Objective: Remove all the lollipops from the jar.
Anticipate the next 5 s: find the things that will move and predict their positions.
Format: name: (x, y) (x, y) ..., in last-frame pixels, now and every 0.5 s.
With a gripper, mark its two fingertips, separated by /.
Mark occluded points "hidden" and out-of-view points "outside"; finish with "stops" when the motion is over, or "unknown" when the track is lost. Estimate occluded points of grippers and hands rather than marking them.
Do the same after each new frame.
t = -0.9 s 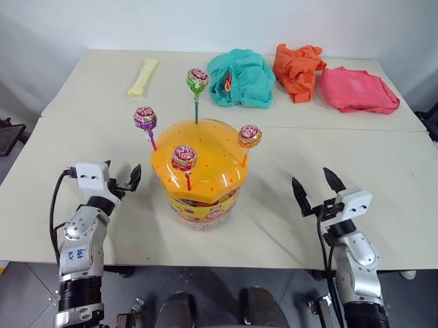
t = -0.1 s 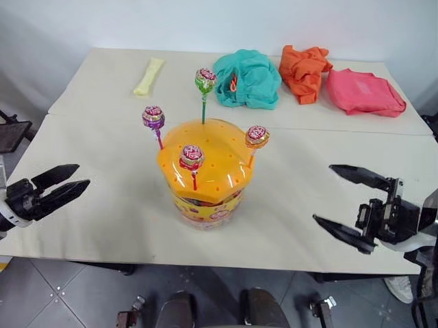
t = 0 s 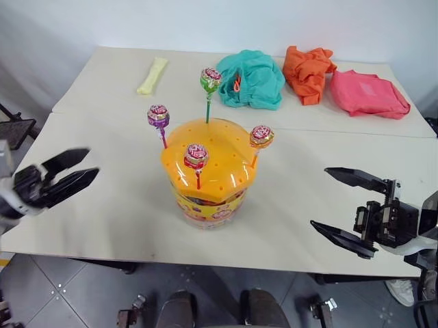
purple lollipop: (159, 123) (149, 124) (116, 74) (93, 157) (88, 186) (95, 184) (94, 185) (90, 187) (87, 189) (91, 187) (91, 187)
green lollipop: (210, 90) (199, 90) (197, 90) (207, 90) (206, 90) (216, 89) (213, 89) (203, 72) (126, 96) (126, 183) (127, 185)
orange lollipop: (260, 141) (251, 141) (252, 139) (260, 141) (258, 142) (267, 143) (264, 142) (260, 141) (258, 142) (263, 143) (261, 143)
red lollipop: (196, 162) (188, 163) (186, 165) (195, 163) (194, 163) (204, 162) (201, 162) (195, 162) (192, 165) (198, 164) (196, 166)
left gripper: (90, 149)/(99, 169) (145, 114)/(157, 144) (111, 73)/(116, 80) (91, 154)/(93, 156) (84, 185)/(93, 188) (134, 108)/(138, 127) (202, 97)/(199, 118) (213, 85)/(215, 92) (138, 104)/(140, 106) (127, 182)/(129, 185) (106, 154)/(109, 165)
right gripper: (310, 221)/(324, 169) (304, 200)/(322, 142) (307, 183)/(328, 123) (302, 210)/(309, 144) (304, 228)/(305, 161) (330, 197)/(345, 139) (343, 189)/(369, 135) (342, 187)/(370, 135) (325, 191)/(344, 134) (296, 208)/(303, 150) (262, 186)/(270, 136)

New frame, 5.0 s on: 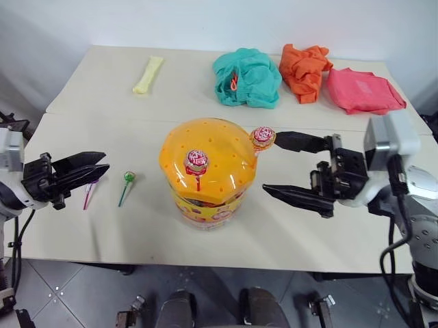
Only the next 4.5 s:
purple lollipop: (91, 187) (86, 190) (89, 189) (87, 190) (87, 190) (85, 191) (83, 192) (88, 190) (84, 192) (84, 192)
orange lollipop: (261, 143) (259, 140) (326, 137) (345, 194) (313, 200) (304, 196) stops
red lollipop: (196, 166) (192, 167) (197, 167) (192, 167) (191, 167) (189, 167) (184, 165) (268, 108) (368, 170) (354, 198)
left gripper: (106, 154)/(109, 165) (106, 151)/(106, 166) (117, 160)/(116, 180) (126, 166)/(124, 188) (130, 170)/(127, 191) (134, 172)/(132, 192) (135, 170)/(134, 188) (136, 163)/(134, 184) (151, 201)/(147, 225) (149, 199)/(147, 221)
right gripper: (262, 186)/(270, 136) (252, 159)/(255, 146) (320, 146)/(324, 142) (343, 198)/(348, 191) (293, 184)/(294, 157) (217, 189)/(212, 152) (185, 182)/(187, 171) (256, 130)/(260, 124) (363, 180)/(366, 176) (369, 208)/(379, 194)

